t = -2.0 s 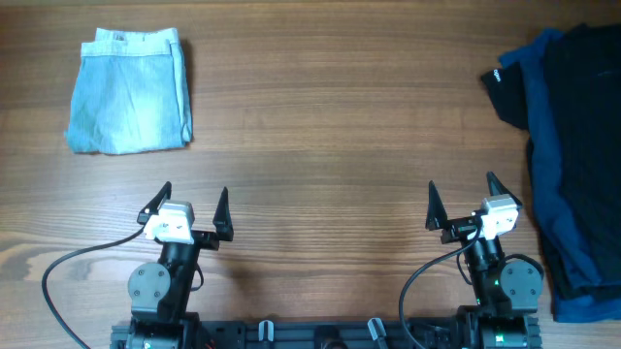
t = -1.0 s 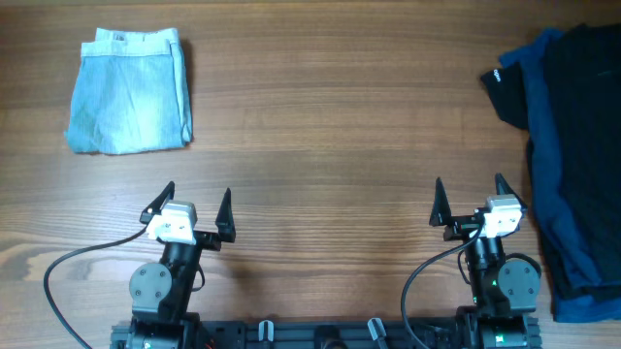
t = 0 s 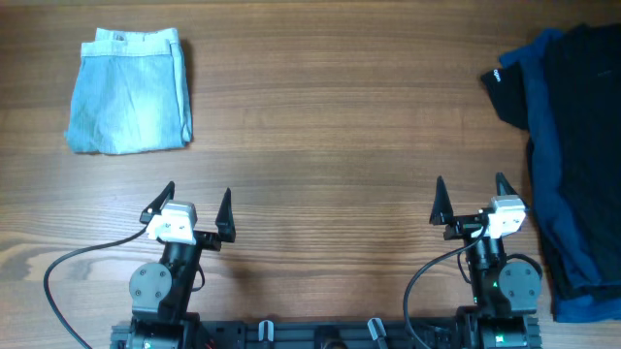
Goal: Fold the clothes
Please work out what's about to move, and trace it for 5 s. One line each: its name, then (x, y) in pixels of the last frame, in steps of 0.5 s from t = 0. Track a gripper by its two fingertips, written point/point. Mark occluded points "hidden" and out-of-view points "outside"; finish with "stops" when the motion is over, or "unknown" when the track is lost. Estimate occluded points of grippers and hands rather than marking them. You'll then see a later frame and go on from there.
black shorts: (600, 157) (600, 157) (600, 157) (600, 157) (538, 151) (435, 140) (361, 136) (353, 139) (354, 138) stops
robot's right gripper: (442, 177)/(496, 173) (490, 134)/(557, 138) (540, 42)/(602, 41) (562, 53)/(591, 55) (559, 71)/(559, 71) (430, 39)/(430, 39) (244, 140)/(269, 128) (434, 108)/(439, 109) (431, 122)/(431, 122) (443, 98)/(458, 101) (443, 203)/(443, 203)

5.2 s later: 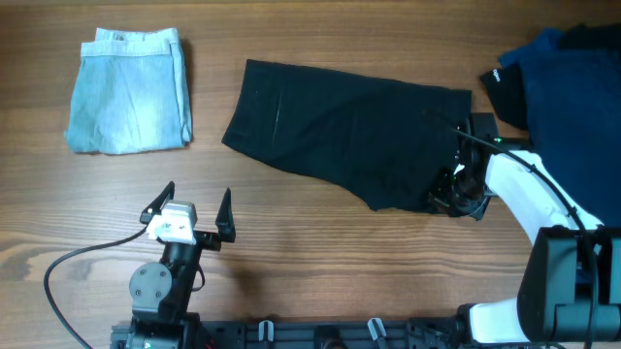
robot's left gripper: (174, 183)/(226, 189) (174, 183)/(226, 189) (174, 183)/(226, 189) (174, 183)/(226, 189) (174, 183)/(226, 189) (167, 171)/(223, 183) outside (216, 36)/(252, 41) (234, 58)/(253, 66) (242, 64)/(265, 76) (254, 75)/(262, 79)
robot's right gripper: (442, 208)/(442, 208) (450, 197)/(450, 197) (441, 190)/(459, 200) (421, 134)/(461, 156) (422, 122)/(461, 143) stops

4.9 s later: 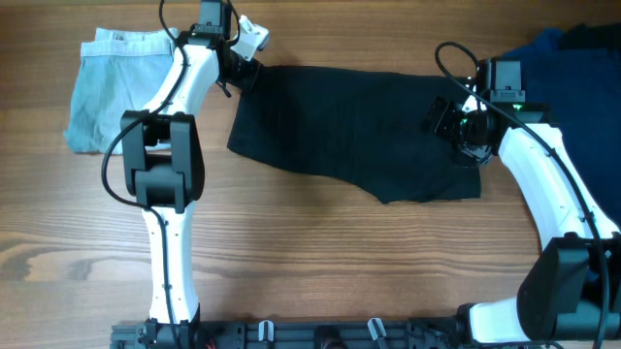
black shorts: (361, 130) (361, 130) (361, 130) (361, 130) (360, 134) (360, 137) (345, 122) (340, 118) stops
robot's left gripper: (252, 75)/(262, 80) (255, 76)/(260, 78) (277, 87)/(287, 92) (269, 74)/(285, 83) (269, 93)/(269, 93) (266, 98)/(266, 98) (262, 89)/(262, 89) (251, 83)/(253, 83) stops
robot's right gripper: (421, 121)/(461, 142) (421, 121)/(461, 142) (421, 121)/(461, 142) (421, 121)/(461, 142) (421, 121)/(461, 142) (421, 121)/(461, 142) (421, 121)/(461, 142) (422, 117)/(461, 138) (427, 98)/(464, 99) (429, 71)/(458, 63) (429, 68)/(435, 66)

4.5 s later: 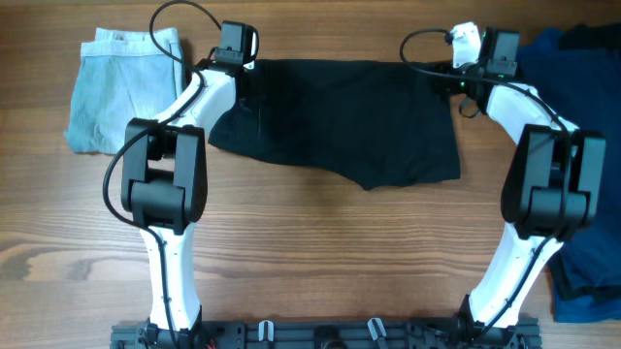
black shorts: (340, 118) (340, 119) (340, 119) (340, 119) (340, 119) (339, 116) (337, 125) (332, 144) (331, 157) stops
robot's left gripper: (250, 84)/(254, 84) (250, 84)/(254, 84) (248, 80)/(248, 80) (248, 81)/(249, 81) (248, 81)/(249, 81) (239, 70)/(239, 70) (222, 94)/(222, 94) (214, 188)/(215, 188) (188, 187)/(229, 179) (233, 146)/(233, 146) (235, 179)/(235, 179)
robot's right gripper: (429, 71)/(458, 63) (429, 68)/(435, 66) (422, 83)/(422, 83) (406, 87)/(434, 72) (414, 81)/(431, 73) (429, 70)/(429, 69) (435, 114)/(435, 114) (421, 207)/(421, 207) (418, 189)/(441, 199) (432, 164)/(433, 164) (424, 194)/(424, 194)

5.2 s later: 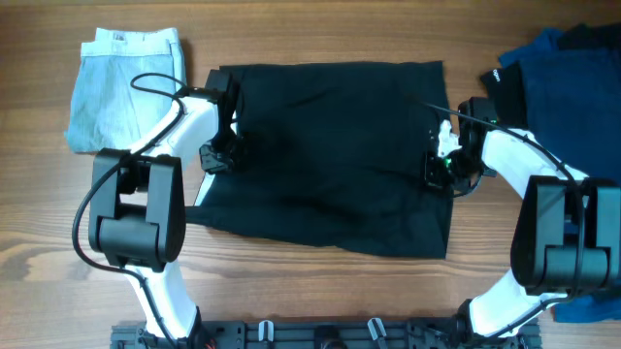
black shorts: (331, 156) (332, 143) (332, 130) (333, 116) (335, 115) (343, 116) stops
robot's left gripper: (239, 170)/(239, 170) (245, 96)/(247, 96) (209, 134)/(218, 132) (209, 133)/(219, 131) (214, 125)/(224, 122) (221, 117)/(229, 114) (215, 120)/(254, 107) (215, 120)/(254, 107) (215, 112)/(254, 99) (240, 106)/(260, 104) (250, 110)/(250, 110)
robot's right gripper: (419, 185)/(419, 185) (417, 107)/(435, 110) (407, 133)/(428, 138) (396, 213)/(409, 219) (425, 154)/(425, 154) (457, 119)/(465, 120) (456, 78)/(505, 86) stops

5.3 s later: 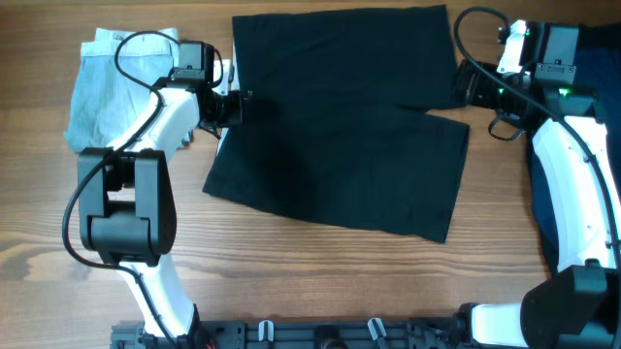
robot's left gripper: (237, 115)/(237, 115) (219, 88)/(238, 84) (217, 102)/(257, 93) stops
robot's right gripper: (455, 78)/(505, 86) (455, 78)/(505, 86) (449, 59)/(493, 65) (435, 105)/(435, 105) (452, 112)/(453, 112) (453, 130)/(454, 130) (473, 136)/(481, 140) (429, 226)/(441, 238) (417, 230)/(442, 256) (425, 222)/(444, 246) (434, 228)/(435, 229)

